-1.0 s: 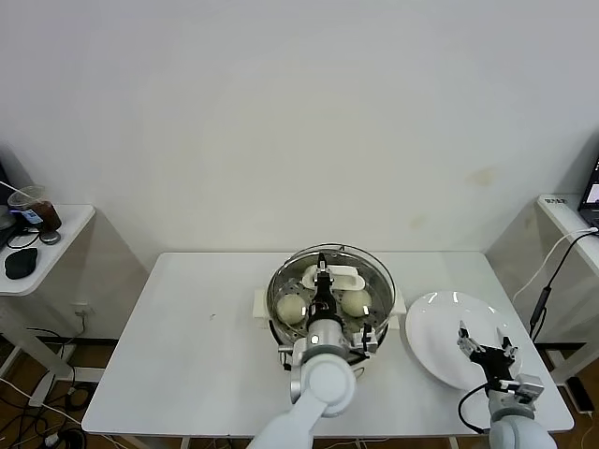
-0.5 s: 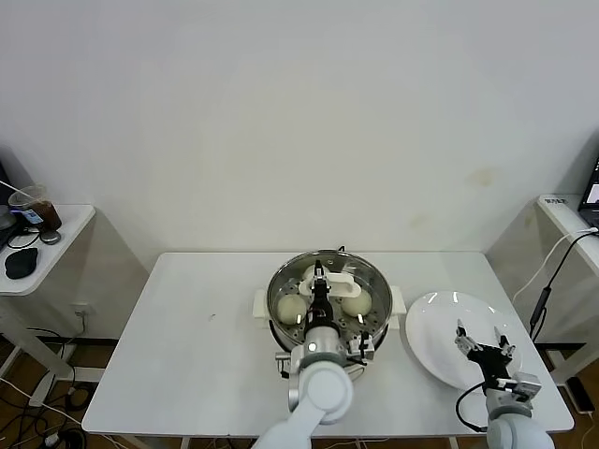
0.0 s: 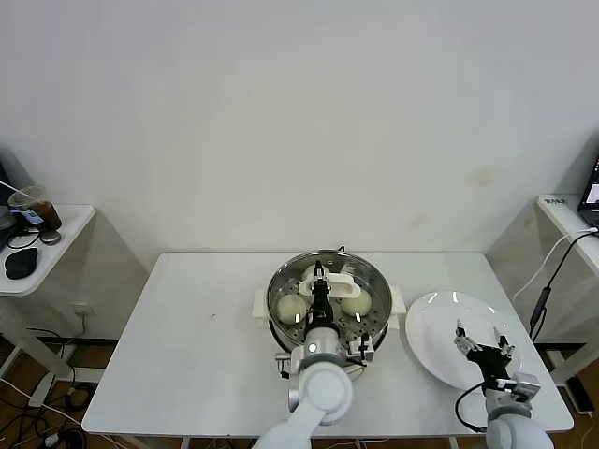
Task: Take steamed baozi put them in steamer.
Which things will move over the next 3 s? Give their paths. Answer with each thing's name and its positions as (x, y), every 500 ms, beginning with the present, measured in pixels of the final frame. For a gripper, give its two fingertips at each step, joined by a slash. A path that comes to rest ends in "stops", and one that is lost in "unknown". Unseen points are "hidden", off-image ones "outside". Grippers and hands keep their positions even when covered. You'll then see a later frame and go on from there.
robot's left gripper: (320, 245)/(320, 248) (325, 250)/(325, 254) (327, 250)/(330, 271) (293, 241)/(303, 271) (208, 241)/(245, 266) (176, 292)/(221, 303) (172, 318)/(216, 325)
robot's right gripper: (498, 314)/(462, 306) (498, 315)/(462, 307) (498, 316)/(461, 308) (497, 315)/(460, 308) (475, 314)/(438, 311) (468, 330)/(430, 328) (475, 343)/(435, 341)

